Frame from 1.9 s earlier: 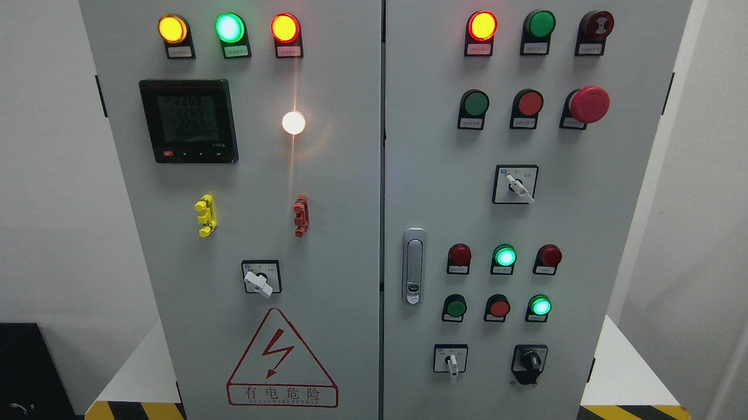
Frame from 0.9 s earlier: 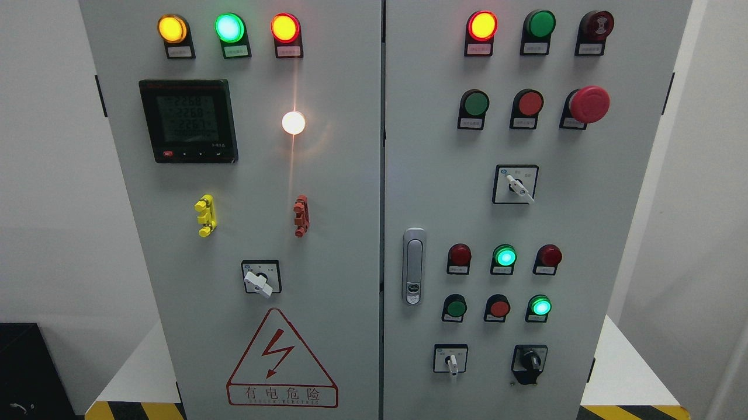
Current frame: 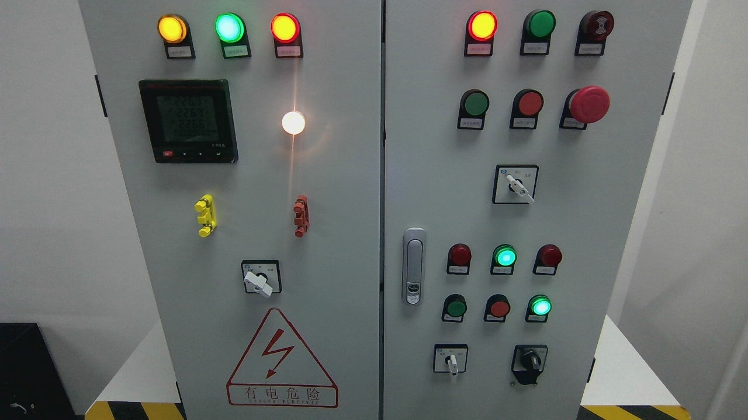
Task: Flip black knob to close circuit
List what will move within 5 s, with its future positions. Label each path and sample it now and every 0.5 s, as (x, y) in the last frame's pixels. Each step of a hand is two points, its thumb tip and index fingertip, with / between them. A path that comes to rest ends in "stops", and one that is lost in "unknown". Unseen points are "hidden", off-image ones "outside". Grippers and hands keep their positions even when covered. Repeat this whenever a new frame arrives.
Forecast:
grey robot hand: outside outside outside outside outside outside outside (512, 403)/(557, 398) (511, 393)/(557, 388) (510, 383)/(556, 379) (511, 379)/(557, 375)

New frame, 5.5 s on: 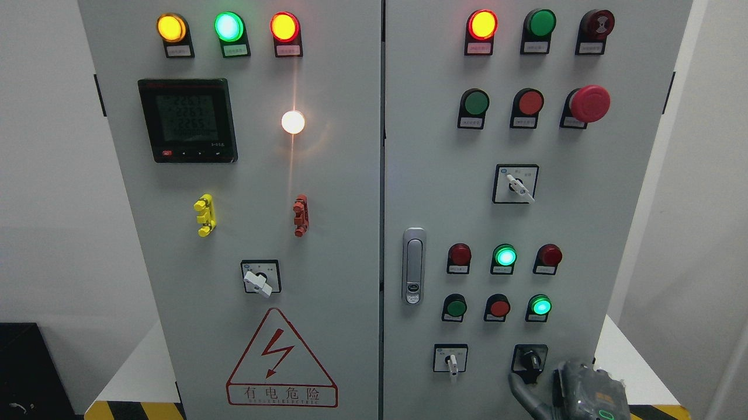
grey robot hand: (513, 376)/(557, 372) (518, 375)/(563, 372) (519, 375)/(565, 372) (520, 375)/(566, 372) (524, 376)/(571, 373) (529, 378)/(574, 373) (533, 379)/(578, 373) stops

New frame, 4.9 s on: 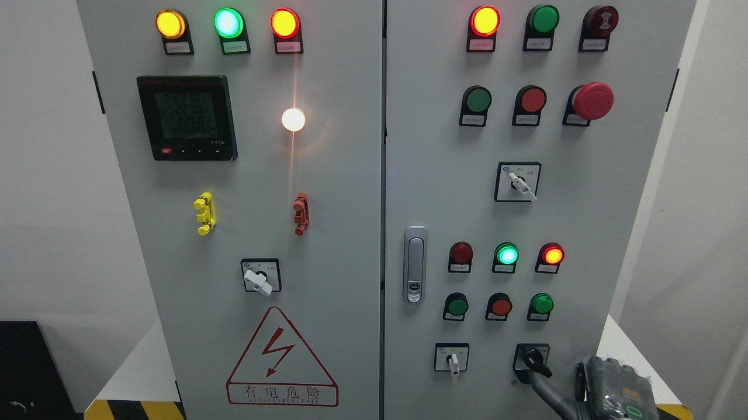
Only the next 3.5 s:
grey robot hand: (534, 376)/(580, 367) (528, 375)/(573, 369) (528, 377)/(573, 373) (517, 387)/(561, 384) (499, 403)/(538, 399) (498, 419)/(524, 417) (510, 419)/(536, 412) (521, 419)/(547, 412)

